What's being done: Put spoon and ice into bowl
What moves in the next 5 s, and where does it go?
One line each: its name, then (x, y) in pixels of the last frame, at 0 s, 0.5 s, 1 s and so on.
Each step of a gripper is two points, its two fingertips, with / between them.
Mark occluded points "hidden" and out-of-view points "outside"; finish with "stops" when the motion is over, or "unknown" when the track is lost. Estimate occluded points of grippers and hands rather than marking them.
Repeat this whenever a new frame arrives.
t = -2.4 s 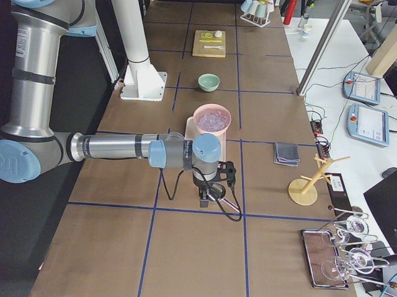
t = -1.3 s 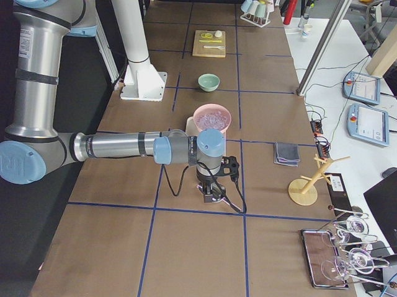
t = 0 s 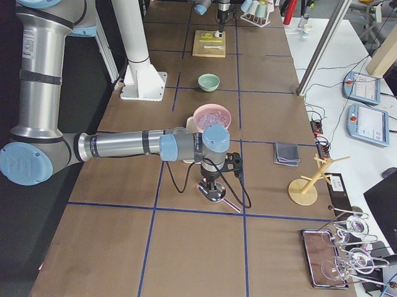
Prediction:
white plastic spoon: (214, 47) (214, 47) (214, 47) (214, 47) (214, 47) (214, 47) (213, 49) (211, 55) (208, 62) (205, 70) (203, 78)
robot's left gripper: (221, 34)/(219, 39) (216, 41)/(214, 47) (214, 44)/(212, 50) (213, 46)/(212, 50) (213, 48)/(212, 49) (213, 48)/(212, 49) (213, 47)/(212, 48) (215, 50)/(215, 51) (207, 63)/(207, 64) (200, 77)/(200, 78) (200, 80)/(200, 82)

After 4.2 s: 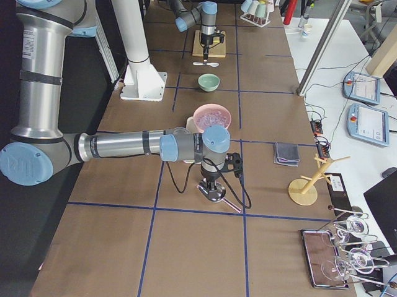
white plastic spoon: (207, 64) (204, 73) (202, 81) (202, 81) (202, 81) (202, 81) (202, 81) hidden hidden hidden (202, 81)
robot's left gripper: (203, 68)/(202, 69) (200, 79)/(200, 80) (201, 79)/(200, 82) (208, 68)/(207, 74) (226, 42)/(223, 47) (230, 13)/(227, 17) outside/(221, 3) outside/(217, 3) stops
robot's right gripper: (208, 175)/(210, 195) (208, 175)/(210, 196) (208, 175)/(210, 196) (208, 175)/(210, 196) (209, 174)/(212, 194) (217, 156)/(219, 175) (218, 131)/(221, 148) (219, 104)/(223, 118) (214, 101)/(218, 113) (213, 108)/(216, 120) (214, 113)/(217, 125)

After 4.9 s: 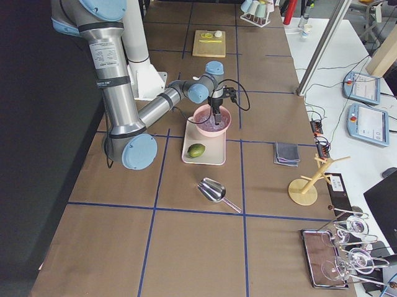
clear ice cube: (213, 123) (213, 123) (213, 123) (214, 119) (214, 114) (213, 103) (210, 88) (209, 81) stops
robot's right gripper: (214, 113)/(217, 125) (213, 112)/(216, 123) (212, 115)/(214, 124) (212, 118)/(213, 122) (213, 111)/(214, 114) (217, 89)/(217, 93) (213, 80)/(212, 83) (210, 81)/(209, 83) (210, 81)/(209, 83) (210, 79)/(209, 83) (215, 74)/(212, 82)

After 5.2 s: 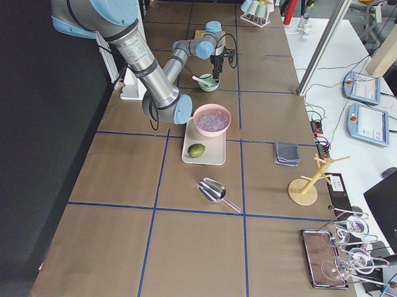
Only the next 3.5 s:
robot's left gripper: (216, 1)/(214, 4) outside/(215, 3) outside outside stops
robot's right gripper: (220, 73)/(216, 82) (235, 86)/(234, 97) (244, 102)/(246, 115) (245, 128)/(250, 144) (224, 169)/(231, 187) (202, 190)/(204, 211) stops

